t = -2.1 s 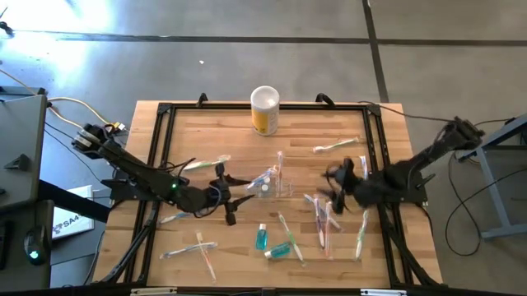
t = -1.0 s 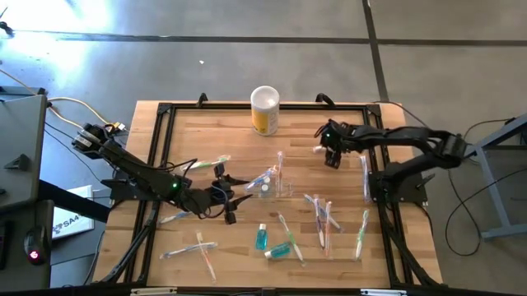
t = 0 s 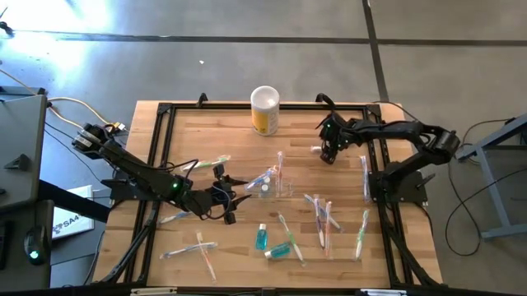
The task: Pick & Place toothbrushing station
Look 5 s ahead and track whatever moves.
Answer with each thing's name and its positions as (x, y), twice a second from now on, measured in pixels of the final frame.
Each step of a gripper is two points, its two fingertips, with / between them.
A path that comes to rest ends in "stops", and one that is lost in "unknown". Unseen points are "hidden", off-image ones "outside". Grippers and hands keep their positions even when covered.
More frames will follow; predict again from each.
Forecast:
wrapped green toothbrush: (333, 146) (326, 157) (318, 168) (310, 179) (296, 174) (285, 170) (284, 172) stops
robot's right gripper: (327, 153)/(331, 147) (324, 153)/(325, 153) (316, 157)/(316, 156) (306, 178)/(306, 177) (290, 169)/(290, 169) (283, 164)/(284, 163) (281, 167)/(282, 165) (279, 174)/(282, 166) (283, 177)/(290, 162) (312, 175)/(324, 162) (323, 190)/(334, 176)

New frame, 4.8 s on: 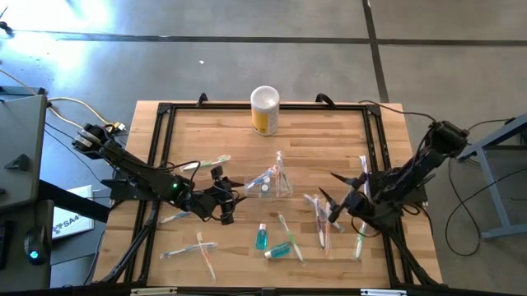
robot's right gripper: (320, 187)/(331, 174) (322, 184)/(333, 171) (307, 210)/(311, 194) (317, 186)/(325, 175) (348, 169)/(361, 163) (354, 166)/(368, 162) (363, 166)/(375, 160) (360, 168)/(371, 161) (358, 171)/(364, 167) (360, 169)/(361, 168) (359, 164)/(360, 164)

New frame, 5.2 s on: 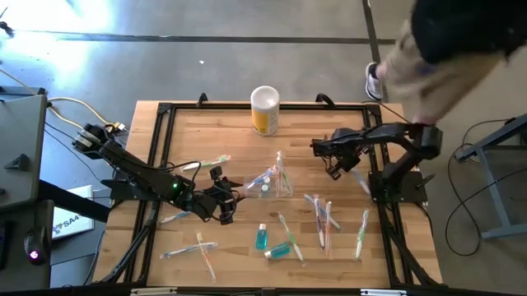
wrapped blue toothbrush: (355, 174) hidden (308, 183) (298, 182) (287, 178) (282, 177) (276, 175) stops
robot's left gripper: (243, 186)/(246, 197) (243, 186)/(246, 197) (244, 186)/(246, 197) (244, 185)/(247, 196) (245, 185)/(248, 196) (245, 184)/(247, 195) (245, 184)/(247, 195) (249, 204)/(248, 216) (258, 219)/(257, 230) (262, 226)/(265, 236) (262, 221)/(269, 229)
robot's right gripper: (352, 165)/(352, 165) (321, 164)/(321, 164) (299, 179)/(299, 179) (291, 178)/(291, 178) (289, 175)/(289, 174) (285, 182)/(285, 181) (284, 182)/(288, 170) (301, 205)/(300, 191) (312, 232)/(306, 218) (312, 245)/(306, 231) (313, 248)/(306, 234)

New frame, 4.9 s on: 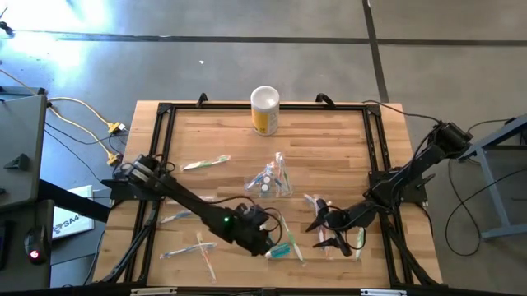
small teal mouthwash bottle: hidden (258, 241) (257, 241) (253, 245) (242, 252) hidden hidden hidden hidden hidden hidden
robot's left gripper: (263, 221)/(269, 229) (260, 224)/(267, 231) (255, 228)/(261, 235) (252, 230)/(256, 234) (255, 230)/(255, 230) (266, 237)/(266, 238) (273, 254)/(273, 256) (272, 248)/(273, 263) (253, 251)/(248, 266) (248, 248)/(238, 259) (249, 245)/(241, 256)

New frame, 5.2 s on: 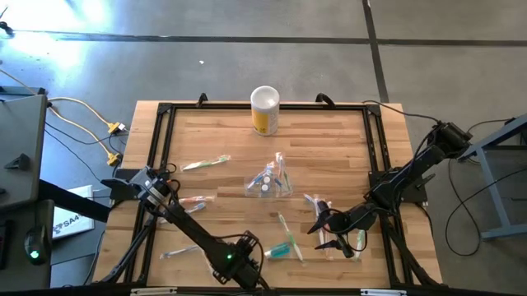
small teal mouthwash bottle: hidden hidden hidden (318, 268) (324, 263) (325, 266) (326, 270) (331, 276) (335, 280) stops
robot's left gripper: (248, 247)/(242, 255) (250, 248)/(249, 250) (305, 261)/(305, 264) (324, 260)/(324, 264) (329, 256)/(329, 261) (327, 259)/(327, 263) (329, 263)/(329, 267) (336, 281)/(336, 286) (345, 272)/(344, 277) stops
robot's right gripper: (314, 249)/(308, 235) (314, 249)/(308, 235) (313, 249)/(307, 235) (324, 260)/(315, 244) (310, 264)/(306, 252) (313, 266)/(311, 254) (319, 269)/(317, 257) (338, 276)/(337, 264) (338, 276)/(338, 263) (336, 276)/(335, 265) (334, 274)/(333, 265)

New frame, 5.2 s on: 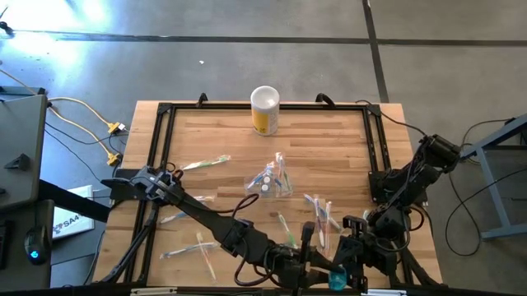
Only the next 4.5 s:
small teal mouthwash bottle: (338, 278) (331, 267) (325, 256) (306, 233) (285, 208) (279, 189) (278, 188) (272, 191) stops
robot's left gripper: (345, 273)/(344, 278) (346, 268)/(343, 284) (336, 266)/(335, 287) (278, 224)/(287, 238) (266, 214)/(274, 226) (240, 186)/(249, 200) (237, 180)/(243, 195) (236, 185)/(242, 200) stops
robot's right gripper: (332, 273)/(332, 265) (327, 271)/(327, 263) (323, 261)/(324, 253) (313, 224)/(316, 219) (281, 209)/(281, 204) (287, 189)/(287, 183) (288, 191)/(287, 186) (284, 185)/(282, 181) (282, 185)/(278, 183) (280, 184)/(276, 184)

